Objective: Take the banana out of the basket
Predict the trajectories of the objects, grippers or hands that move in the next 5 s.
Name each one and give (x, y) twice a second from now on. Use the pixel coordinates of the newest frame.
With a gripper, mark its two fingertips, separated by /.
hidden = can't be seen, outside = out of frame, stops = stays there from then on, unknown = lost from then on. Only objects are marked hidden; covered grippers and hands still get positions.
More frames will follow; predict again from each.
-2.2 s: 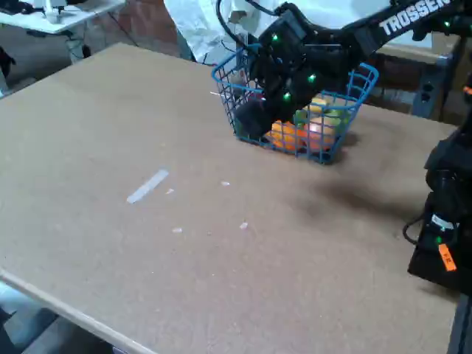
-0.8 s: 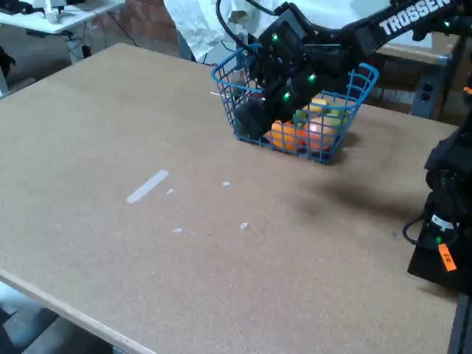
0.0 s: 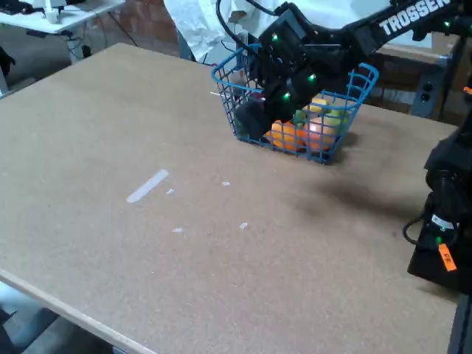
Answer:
gripper: (244, 129)/(252, 124) (244, 129)/(252, 124) (244, 129)/(252, 124) (244, 129)/(251, 124) (244, 129)/(251, 124) (244, 129)/(251, 124) (244, 129)/(252, 124) (244, 129)/(251, 124) (244, 129)/(251, 124) (243, 125)/(252, 122) (224, 100)/(233, 100)

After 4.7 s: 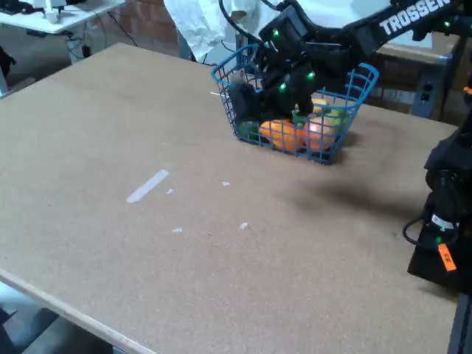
gripper: (239, 121)/(249, 120) (222, 88)/(231, 90) (230, 54)/(240, 56) (274, 7)/(288, 8) (284, 29)/(314, 27) (283, 58)/(312, 52) (300, 67)/(328, 62) (304, 83)/(333, 78) (306, 97)/(334, 92) (309, 106)/(337, 100) (310, 107)/(337, 99)

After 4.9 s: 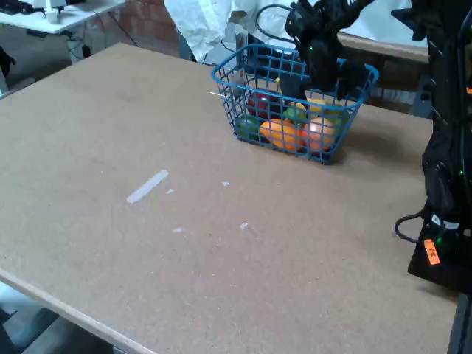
yellow banana: (300, 97) (300, 97) (301, 97) (303, 98) (305, 98) (308, 99) (306, 82) (304, 60) (285, 52) (256, 53) (226, 54)
blue plastic basket: (294, 103) (294, 103) (294, 103) (295, 102) (300, 102) (304, 101) stops
gripper: (310, 107)/(337, 99) (310, 106)/(337, 99) (313, 105)/(330, 101) (312, 113)/(327, 108) (316, 112)/(331, 107) (318, 108)/(323, 106) (315, 97)/(317, 97) (313, 74)/(316, 74) (303, 48)/(306, 47) (275, 44)/(278, 44) (240, 57)/(242, 56)

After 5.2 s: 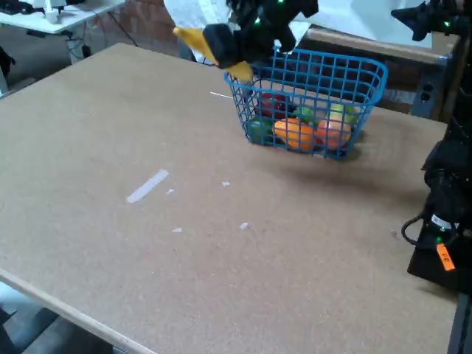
yellow banana: (215, 54) (224, 99) (234, 144) (244, 181) (251, 195) (252, 204) (249, 205) (246, 201) (244, 204) (243, 212) (243, 212)
gripper: (228, 65)/(230, 64) (224, 101)/(226, 101) (247, 151)/(250, 150) (257, 189)/(260, 188) (266, 206)/(269, 206) (265, 215)/(268, 214) (260, 220)/(264, 219) (258, 212)/(261, 212) (256, 220)/(259, 220) (248, 221)/(263, 220) (234, 216)/(262, 214)

